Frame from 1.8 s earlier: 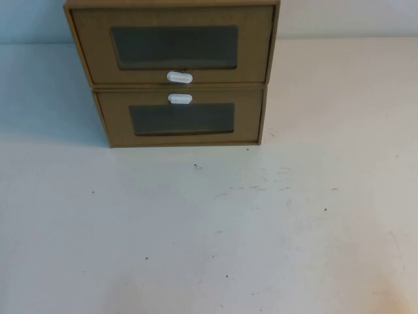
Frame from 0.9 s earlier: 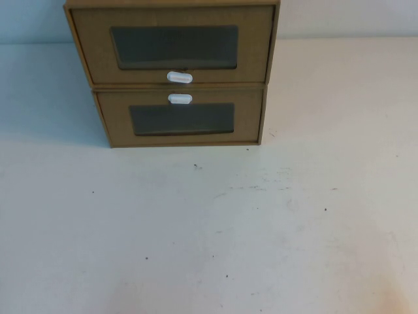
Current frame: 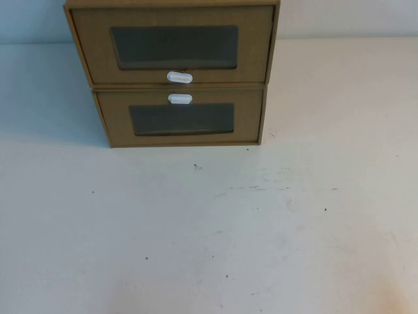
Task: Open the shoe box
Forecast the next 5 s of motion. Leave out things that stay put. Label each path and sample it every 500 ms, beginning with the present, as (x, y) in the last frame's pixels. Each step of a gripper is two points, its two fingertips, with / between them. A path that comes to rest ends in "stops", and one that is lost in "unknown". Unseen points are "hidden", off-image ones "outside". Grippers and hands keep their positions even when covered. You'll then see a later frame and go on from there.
left gripper: outside outside outside outside (14, 192)/(20, 207) (42, 85)/(45, 101) outside outside (137, 1)/(145, 0) stops

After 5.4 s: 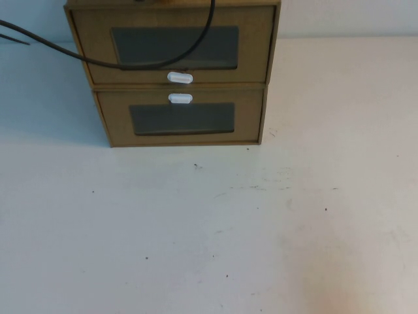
brown cardboard shoe box drawer: (174, 46) (174, 46) (174, 46) (175, 48) (177, 54) (177, 54) (177, 54) (177, 53) (177, 53) (177, 57) (177, 69)
left gripper: (137, 1)/(145, 0) (137, 1)/(145, 0) (137, 1)/(145, 1) (136, 3)/(145, 3) (136, 8)/(145, 9) (136, 9)/(145, 9) (136, 9)/(145, 9) (136, 9)/(145, 9) (136, 9)/(145, 9) (136, 9)/(145, 10) (137, 6)/(146, 6)
right gripper: outside (397, 187)/(397, 202) (255, 184)/(260, 197) (225, 123)/(210, 175) (185, 109)/(179, 149) (189, 78)/(185, 106) (181, 80)/(178, 102) (179, 78)/(178, 93) (178, 81)/(178, 91) (178, 87)/(178, 95) (180, 112)/(179, 120)

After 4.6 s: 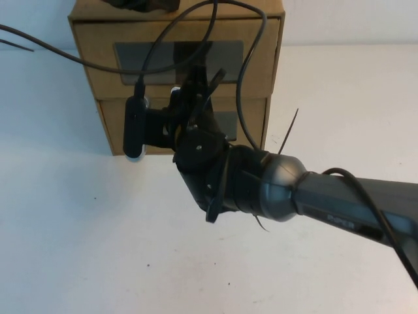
brown cardboard shoe box drawer: (178, 58) (177, 72) (181, 95) (182, 111) (176, 116) stops
left gripper: (137, 9)/(146, 10) (137, 5)/(146, 5) (138, 4)/(147, 5) (137, 4)/(146, 5) (137, 4)/(146, 5) outside outside outside outside outside (4, 271)/(14, 273)
right gripper: (178, 89)/(178, 97) (180, 118)/(179, 126) (186, 164)/(184, 172) (189, 193)/(187, 201) (197, 202)/(191, 224) (236, 199)/(224, 234) outside outside outside outside outside

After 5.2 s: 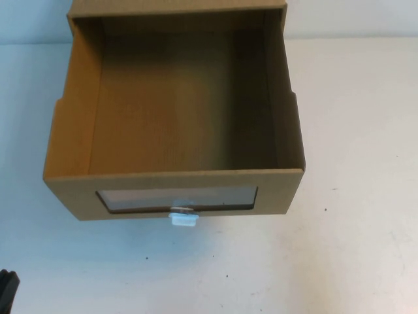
left gripper: (4, 271)/(14, 273) (4, 270)/(14, 272) (4, 270)/(14, 272) (4, 270)/(14, 272) (4, 270)/(14, 272) (4, 270)/(14, 272) (4, 270)/(14, 272) (4, 270)/(14, 272) outside outside (0, 290)/(5, 292)

